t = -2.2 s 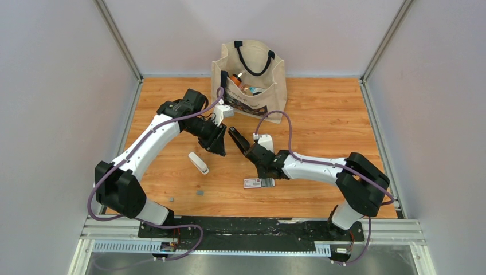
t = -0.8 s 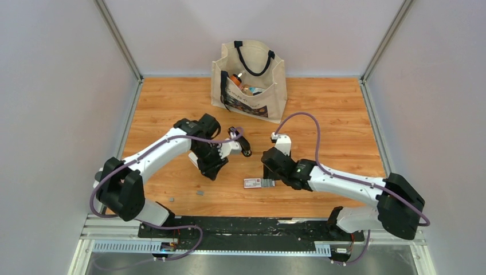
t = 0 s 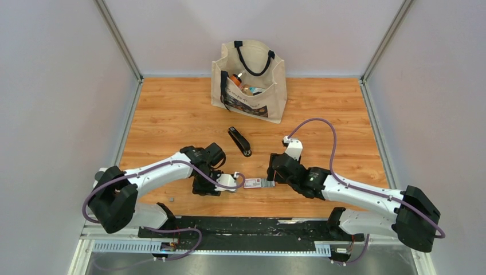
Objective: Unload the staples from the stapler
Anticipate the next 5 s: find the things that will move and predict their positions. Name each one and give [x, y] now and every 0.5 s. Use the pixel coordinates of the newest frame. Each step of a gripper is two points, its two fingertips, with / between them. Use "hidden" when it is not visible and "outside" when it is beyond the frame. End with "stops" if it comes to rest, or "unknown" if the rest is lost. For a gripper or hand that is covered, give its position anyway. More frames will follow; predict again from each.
robot's left gripper: [205, 186]/[203, 195] [206, 189]/[203, 198] [203, 188]/[201, 197] [203, 190]/[202, 194] [204, 191]/[204, 192] [228, 148]/[229, 149] [248, 122]/[248, 122] [243, 125]/[242, 126] [243, 128]/[242, 128] stops
robot's right gripper: [268, 171]/[282, 171] [268, 170]/[282, 170] [268, 170]/[282, 170] [269, 170]/[281, 170] [270, 169]/[281, 169] [271, 160]/[282, 159] [251, 146]/[261, 141] [244, 140]/[252, 134] [239, 136]/[246, 131] [239, 133]/[242, 131] [239, 134]/[242, 132]

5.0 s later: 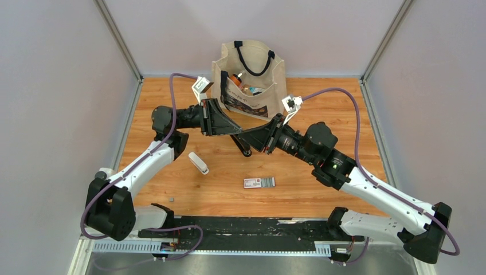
small grey staple strip: hidden hidden hidden [242, 139] [247, 144] [252, 149] [257, 155] hidden hidden hidden hidden
robot's left gripper: [242, 129]/[241, 130] [242, 131]/[242, 131] [242, 132]/[242, 132] [242, 132]/[242, 132] [241, 132]/[241, 132] [242, 127]/[240, 131] [221, 135]/[230, 143] [210, 149]/[220, 159] stops
robot's right gripper: [239, 134]/[242, 132] [240, 136]/[242, 134] [241, 137]/[243, 136] [241, 137]/[242, 136] [240, 137]/[241, 136] [247, 144]/[248, 143] [261, 164]/[263, 164] [266, 176]/[268, 176] [266, 179]/[268, 179] [267, 182]/[267, 182] [262, 180]/[271, 178]

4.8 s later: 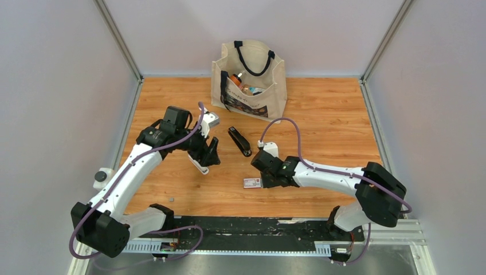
robot's left gripper: [210, 151]/[220, 161] [212, 152]/[222, 164] [249, 165]/[253, 180] [259, 169]/[261, 183] [267, 172]/[269, 184] [265, 174]/[268, 185] [264, 178]/[266, 188] stops
robot's right gripper: [265, 182]/[269, 181] [265, 175]/[273, 173] [287, 156]/[300, 158] [305, 153]/[316, 157] [313, 152]/[324, 157] stops

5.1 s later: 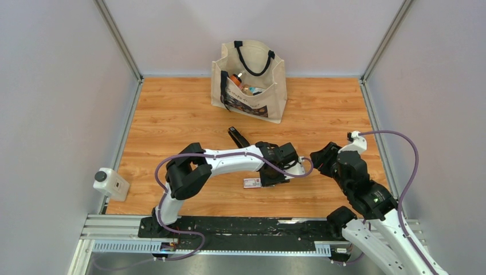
robot's left gripper: [267, 179]/[268, 186] [267, 179]/[268, 186] [267, 181]/[268, 184] [267, 181]/[268, 182] [267, 135]/[268, 137] [264, 126]/[264, 126] [264, 120]/[264, 120] stops
robot's right gripper: [312, 154]/[321, 158] [312, 154]/[322, 158] [313, 154]/[321, 158] [313, 154]/[321, 157] [305, 143]/[316, 146] [277, 128]/[281, 124] [267, 130]/[269, 125] [261, 128]/[263, 124] [260, 125]/[261, 123] [262, 126]/[263, 125] [263, 128]/[265, 126]

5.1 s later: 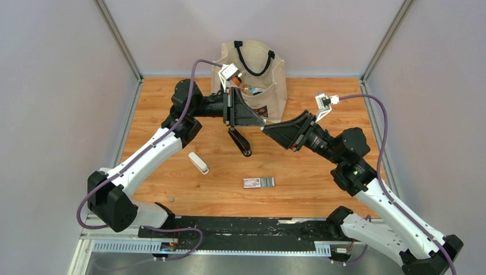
small grey staple strip: [263, 128] hidden hidden hidden [268, 145] hidden hidden hidden hidden hidden hidden
robot's left gripper: [264, 121]/[264, 122] [264, 121]/[264, 121] [264, 121]/[264, 121] [264, 123]/[264, 124] [247, 117]/[254, 122] [228, 142]/[238, 151] stops
robot's right gripper: [264, 128]/[265, 126] [263, 128]/[264, 126] [262, 127]/[262, 126] [263, 128]/[263, 127] [267, 151]/[269, 151] [272, 182]/[274, 182] [268, 183]/[270, 183] [264, 185]/[266, 184] stops

